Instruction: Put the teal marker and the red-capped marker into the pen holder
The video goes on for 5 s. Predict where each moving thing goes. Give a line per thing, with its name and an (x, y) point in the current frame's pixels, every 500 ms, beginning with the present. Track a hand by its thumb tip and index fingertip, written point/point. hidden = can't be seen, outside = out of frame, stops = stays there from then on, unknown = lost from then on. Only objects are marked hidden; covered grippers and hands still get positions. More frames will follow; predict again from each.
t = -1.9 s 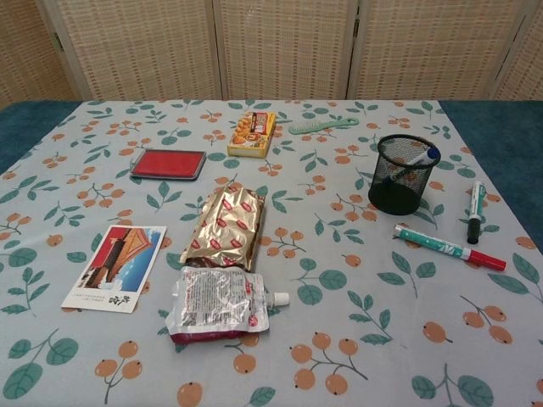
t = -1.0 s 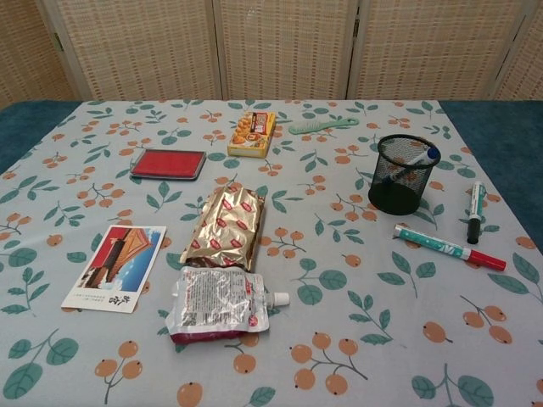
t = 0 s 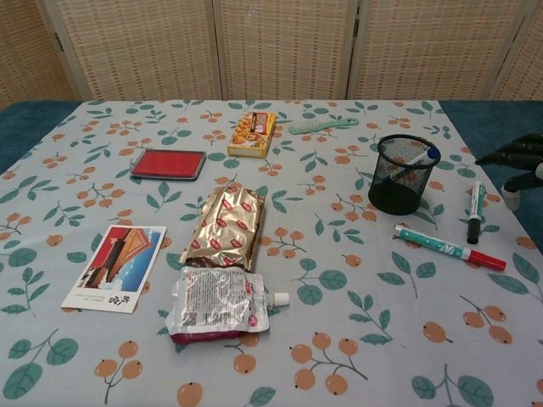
black-capped teal marker: (475, 212) (475, 212) (474, 212) (483, 212) (502, 197) (526, 147) (465, 105) (407, 124) (411, 156) (413, 170) (413, 170)
right robot hand: (541, 234)/(513, 209) (527, 235)/(487, 214) (507, 235)/(467, 217) (493, 233)/(470, 220) (498, 219)/(485, 208) (523, 159)/(516, 150) (463, 102)/(472, 89) (406, 113)/(414, 92) (428, 128)/(424, 72) outside outside

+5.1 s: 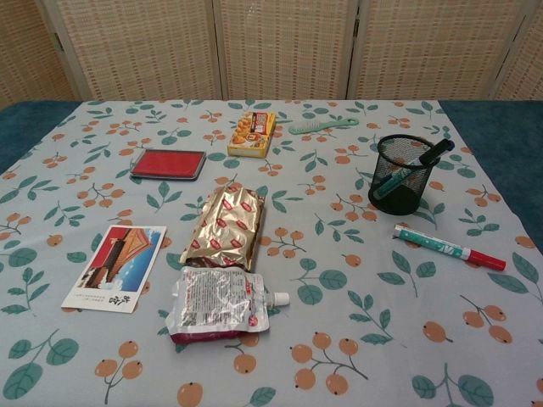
red-capped marker: (450, 248) (450, 248) (450, 248) (450, 248) (450, 248) (450, 248) (448, 250) (444, 243) (490, 170) (477, 84) (434, 77)
right robot hand: outside (529, 248)/(523, 220) (489, 244)/(488, 221) (439, 242)/(440, 225) (422, 242)/(426, 226) (417, 242)/(421, 228) (413, 245)/(419, 232) (407, 237)/(416, 223) (457, 159)/(465, 143) (462, 63)/(474, 47) (423, 55)/(436, 43)

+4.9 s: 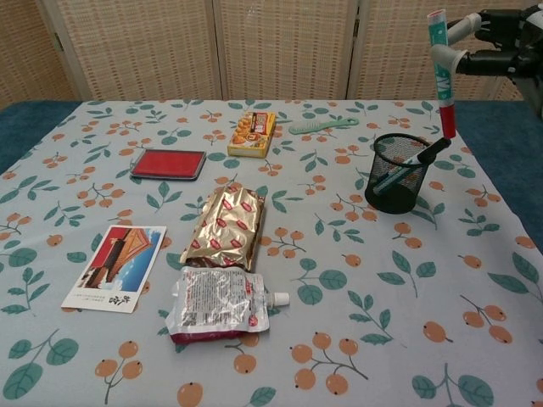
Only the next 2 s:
red-capped marker: (442, 74) (403, 88) (382, 152) (395, 163) (400, 167)
right robot hand: (431, 52)/(445, 40) (392, 69)/(404, 58) (378, 100)/(395, 59) outside outside

